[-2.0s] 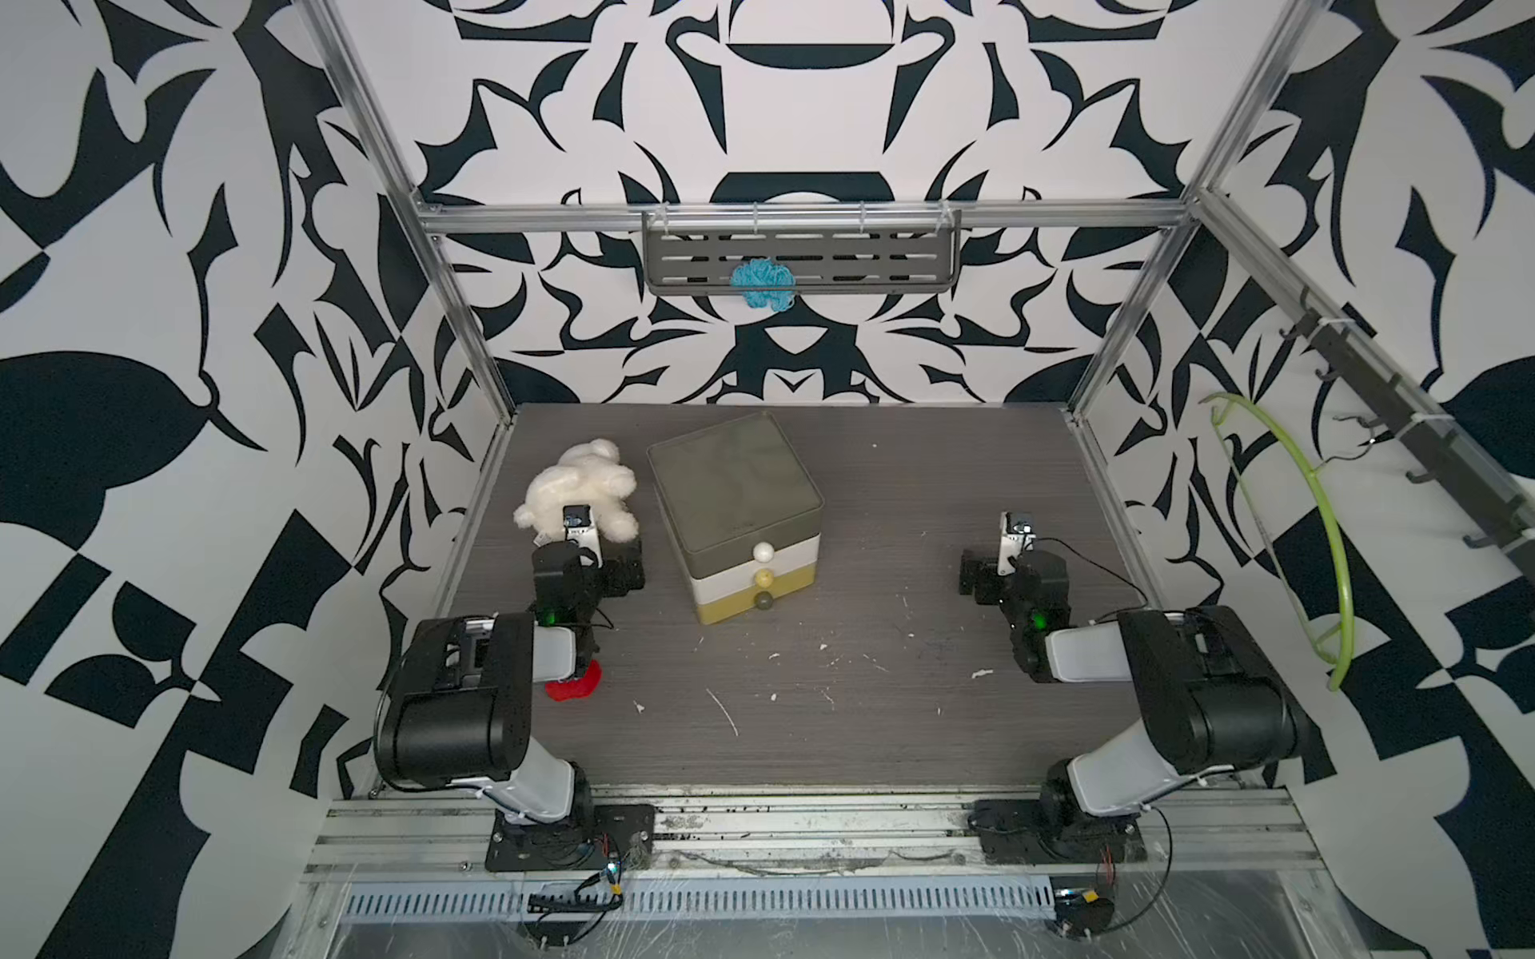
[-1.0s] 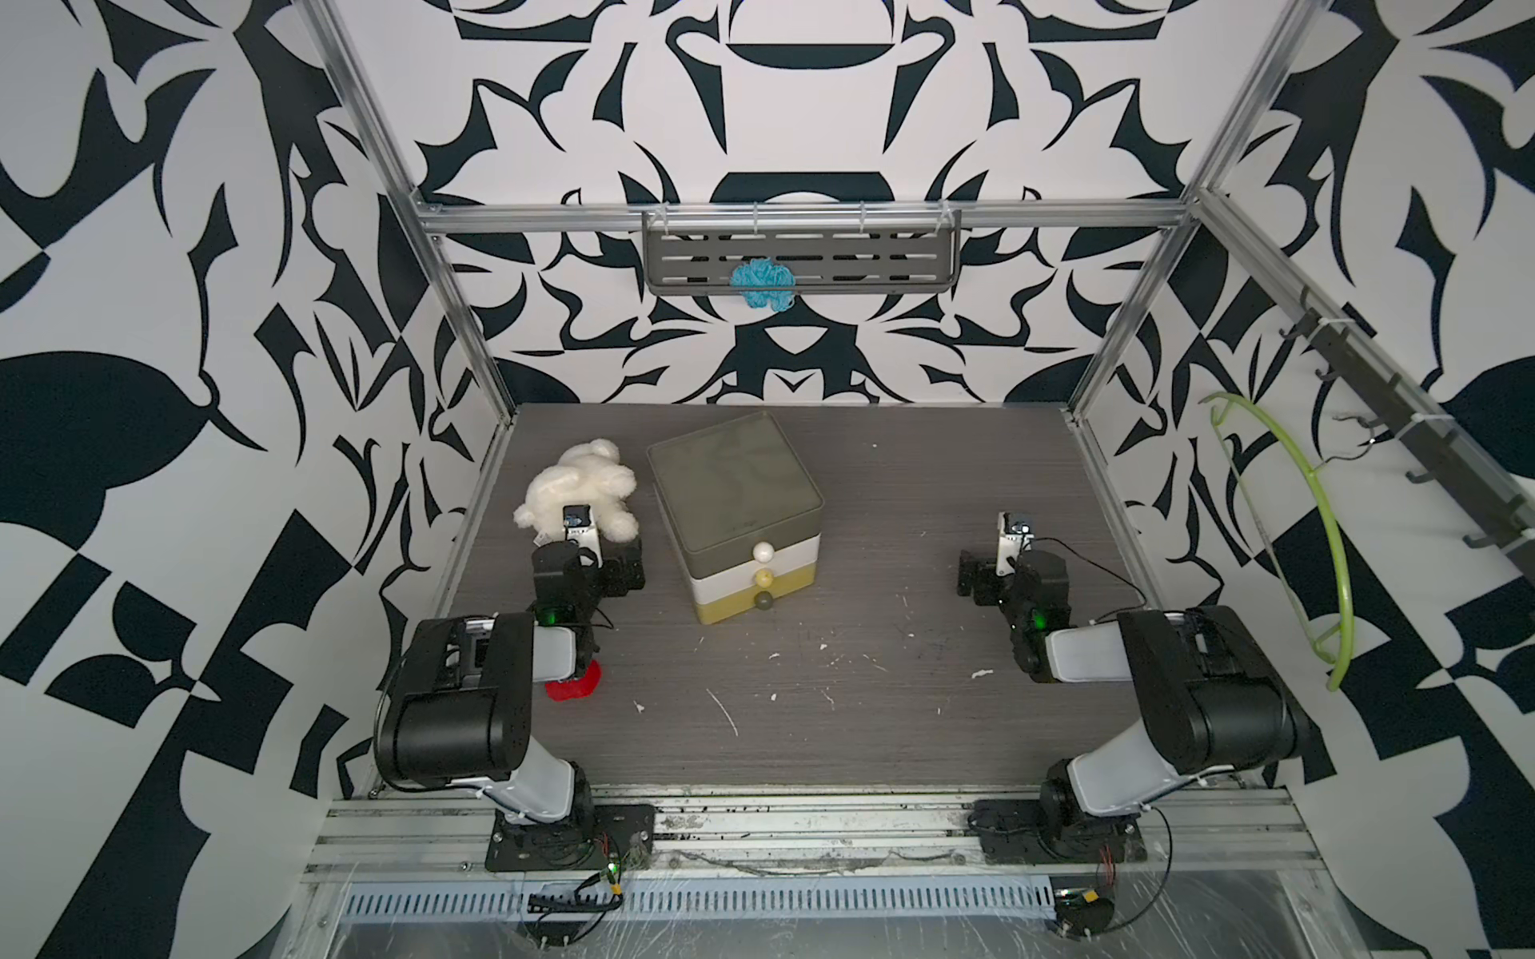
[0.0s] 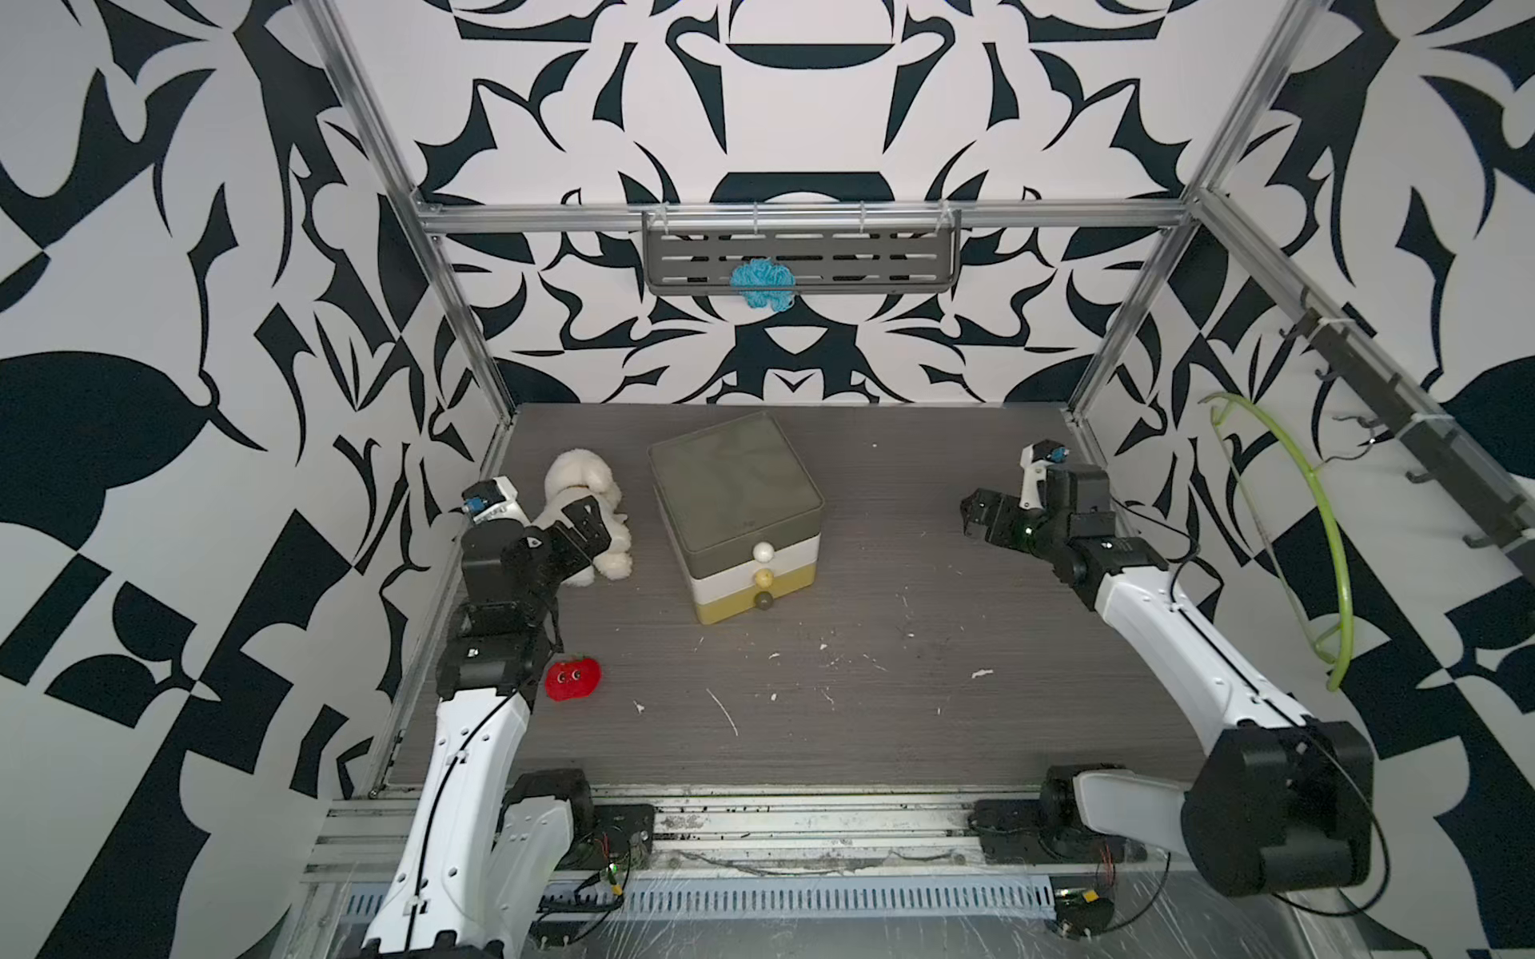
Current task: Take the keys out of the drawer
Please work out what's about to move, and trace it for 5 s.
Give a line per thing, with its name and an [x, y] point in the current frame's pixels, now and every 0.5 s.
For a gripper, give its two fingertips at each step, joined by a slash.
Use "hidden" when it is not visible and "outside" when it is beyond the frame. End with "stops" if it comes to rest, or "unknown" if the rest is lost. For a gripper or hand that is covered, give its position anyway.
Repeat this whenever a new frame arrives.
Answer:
robot's left gripper: [539, 533]/[594, 500] [583, 520]/[625, 482] [605, 532]/[641, 490] [633, 538]/[668, 496] [650, 535]/[685, 495] [647, 512]/[683, 473] [643, 482]/[681, 444] [646, 488]/[683, 450] [647, 501]/[684, 463] stops
robot's right gripper: [962, 506]/[1017, 520] [936, 467]/[978, 488] [863, 452]/[897, 476] [802, 476]/[839, 497] [791, 492]/[834, 508] [808, 493]/[850, 518] [777, 516]/[817, 549] [762, 507]/[801, 540] [758, 494]/[798, 527] [768, 489]/[806, 522] [773, 472]/[810, 506]

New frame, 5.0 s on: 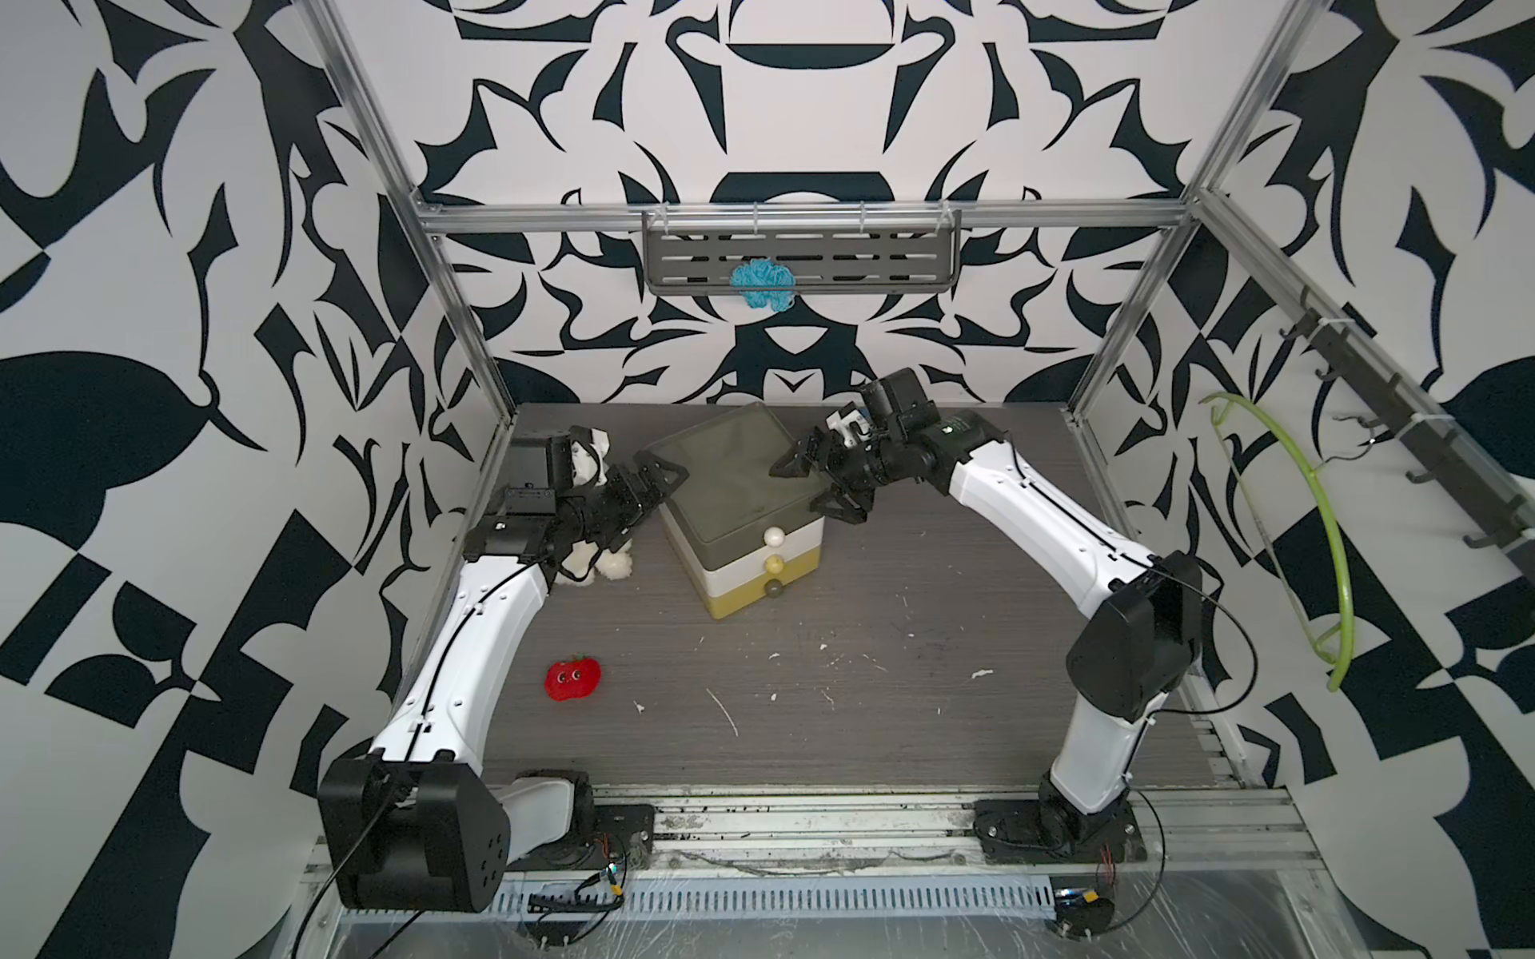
olive drawer with white knob: [744, 499] [746, 492] [748, 489] [748, 489] [748, 489] [748, 489] [748, 489] [748, 489] [751, 493] [761, 504] [789, 530]
robot's left gripper: [650, 512]/[685, 473] [650, 515]/[686, 476] [649, 515]/[685, 476] [648, 517]/[684, 479] [699, 477]/[738, 445] [715, 481]/[754, 450] stops
robot's right gripper: [773, 470]/[810, 505] [778, 456]/[814, 492] [784, 451]/[819, 486] [818, 466]/[854, 498] [811, 520]/[840, 546] [789, 516]/[809, 536] [783, 519]/[799, 535] [779, 515]/[791, 529] [781, 518]/[788, 527] [791, 530]/[799, 538] [819, 564]/[827, 572]

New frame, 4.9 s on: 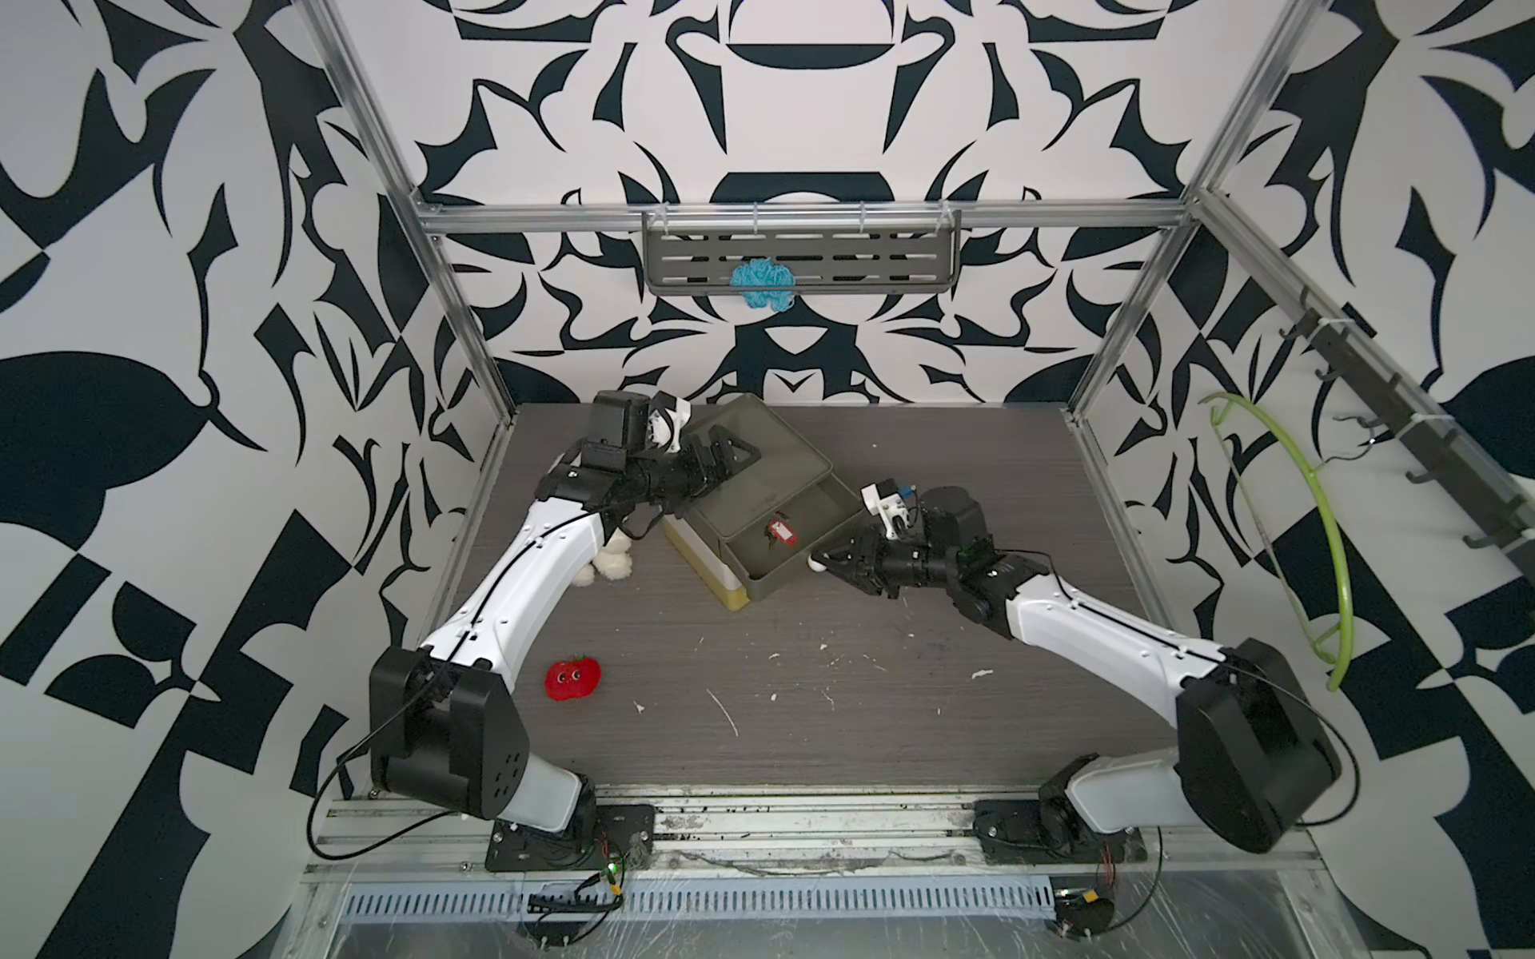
olive drawer with white knob: [784, 525] [806, 549] stops
robot's left gripper: [721, 486]/[759, 455] [722, 487]/[760, 456] [723, 487]/[761, 456] [723, 486]/[762, 456] [717, 484]/[756, 454] [702, 518]/[746, 492] [686, 552]/[733, 527] [687, 556]/[736, 536] [686, 535]/[738, 526] stops
robot's right gripper: [812, 556]/[821, 564] [839, 591]/[847, 599] [847, 604]/[856, 611] [853, 610]/[871, 622] [878, 593]/[902, 607] [850, 531]/[879, 544] [822, 547]/[848, 555] [809, 550]/[830, 555] [798, 539]/[817, 541] stops

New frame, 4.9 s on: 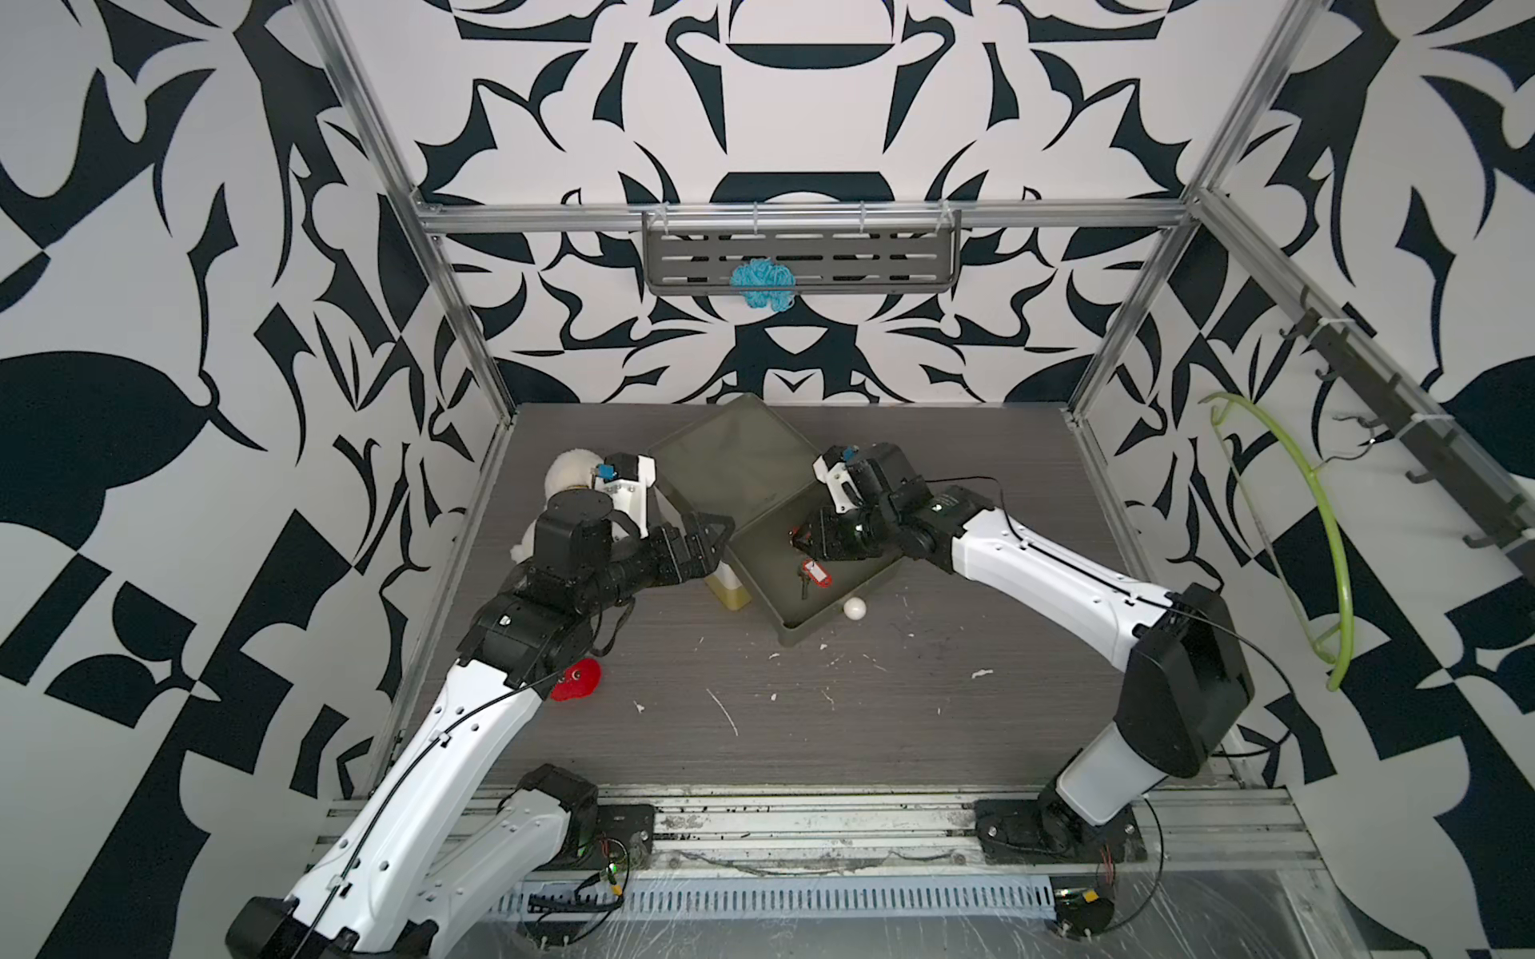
robot's right gripper: [792, 542]/[810, 542] [796, 535]/[813, 535] [801, 549]/[824, 549] [809, 549]/[840, 547] [809, 572]/[838, 569] [798, 549]/[815, 548] [820, 533]/[821, 533] [810, 522]/[811, 523] [811, 528]/[813, 529] [825, 545]/[827, 545] [800, 535]/[814, 538]

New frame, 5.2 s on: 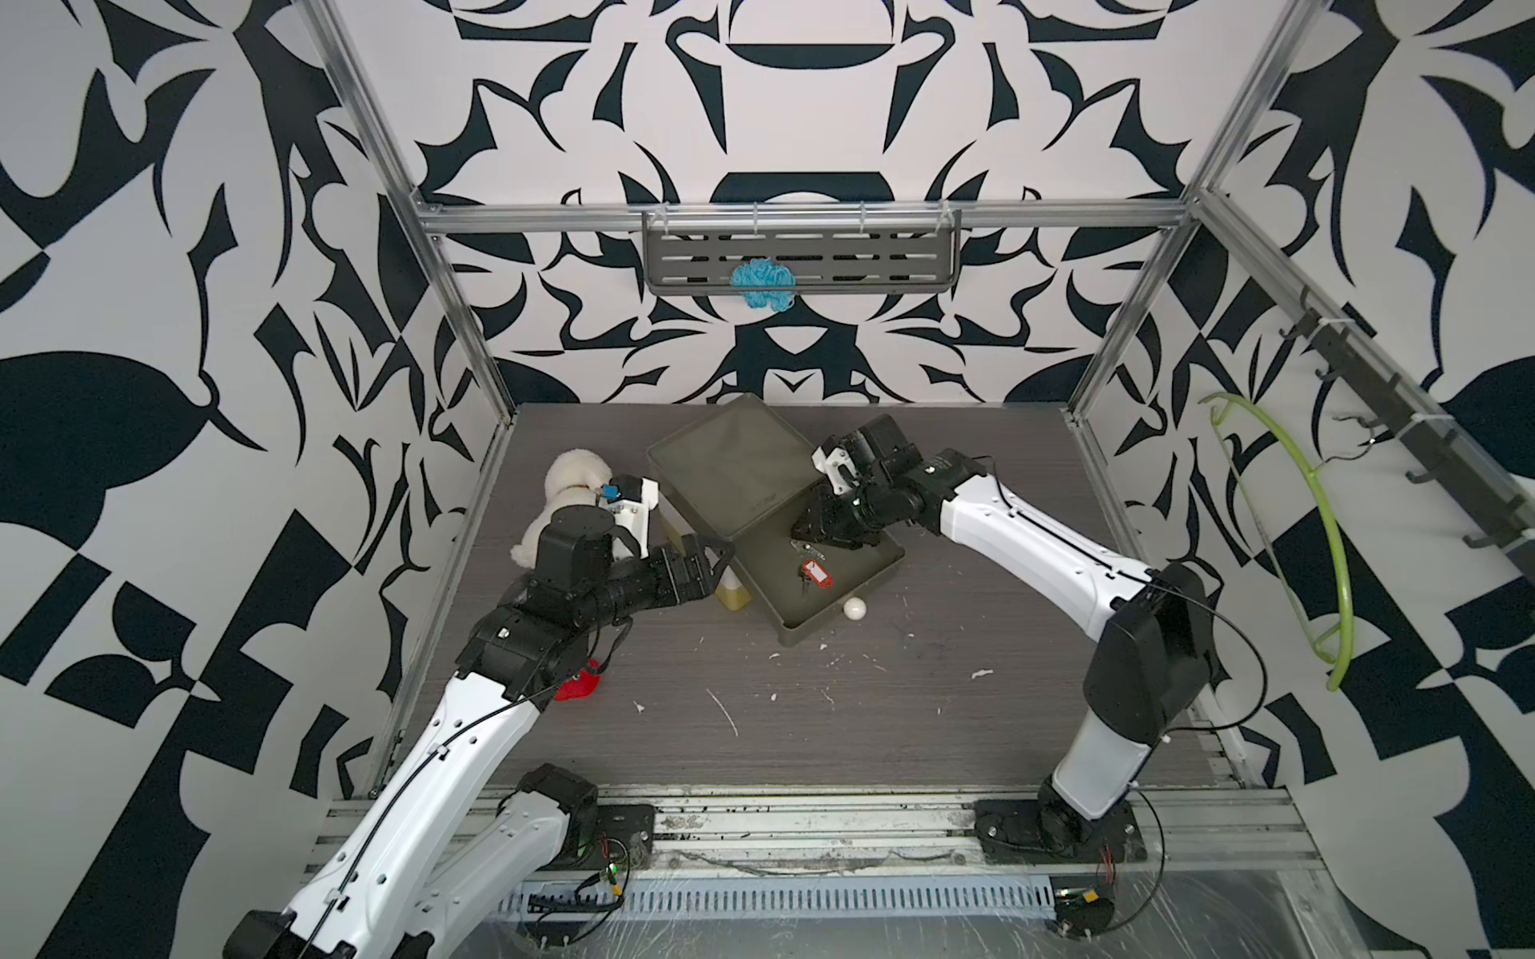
robot's right gripper: [791, 535]/[807, 538] [787, 533]/[803, 536] [785, 539]/[797, 539] [799, 541]/[801, 540] [832, 535]/[841, 534] [781, 549]/[802, 545] [773, 533]/[793, 528] [777, 541]/[797, 536] [777, 539]/[797, 534] [782, 539]/[800, 534] [793, 540]/[800, 538]

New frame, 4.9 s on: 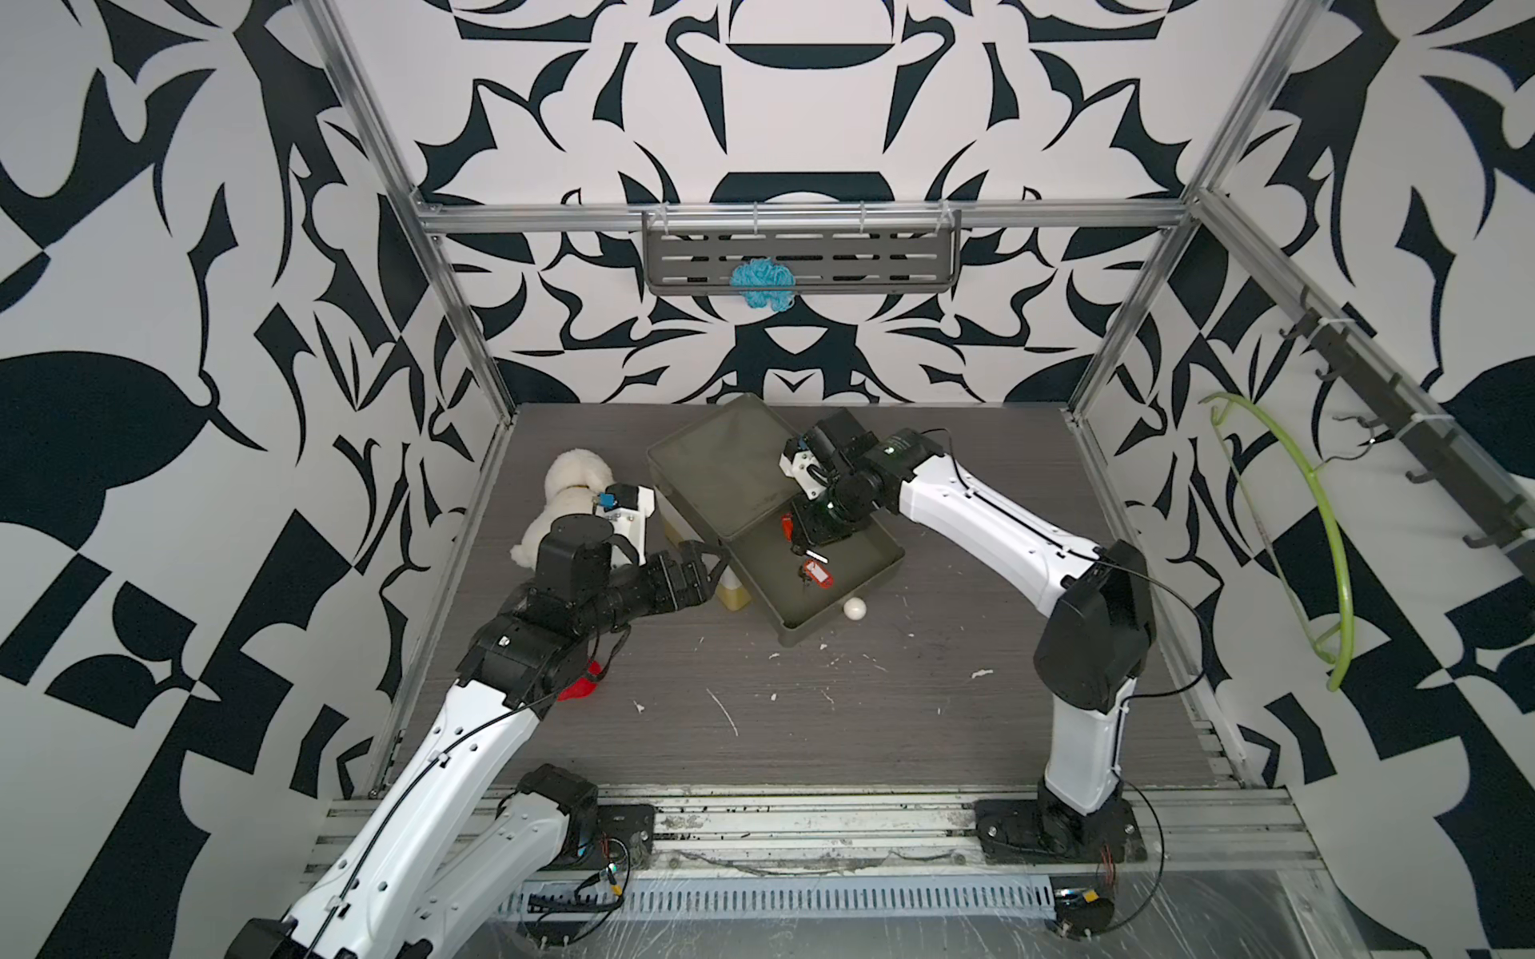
keys with red tag: [796, 537] [806, 542] [847, 523] [854, 494] [914, 484] [971, 520] [979, 571] [974, 599] [958, 605] [951, 602] [946, 597]
robot's left gripper: [677, 566]/[728, 555] [679, 565]/[731, 553] [702, 556]/[749, 539] [751, 538]/[797, 529] [788, 528]/[837, 525] [825, 543]/[878, 558] [837, 567]/[892, 598] [849, 602]/[903, 644] [812, 587]/[871, 626] [745, 584]/[808, 613] [738, 587]/[803, 615]
robot's right gripper: [791, 541]/[801, 538] [810, 532]/[812, 531] [845, 510]/[847, 509] [862, 472]/[864, 472] [920, 472]/[922, 472] [978, 503]/[980, 503] [988, 557]/[990, 558] [982, 590]/[984, 591] [964, 597]/[966, 597] [944, 577]/[946, 578] [937, 576]/[943, 578]

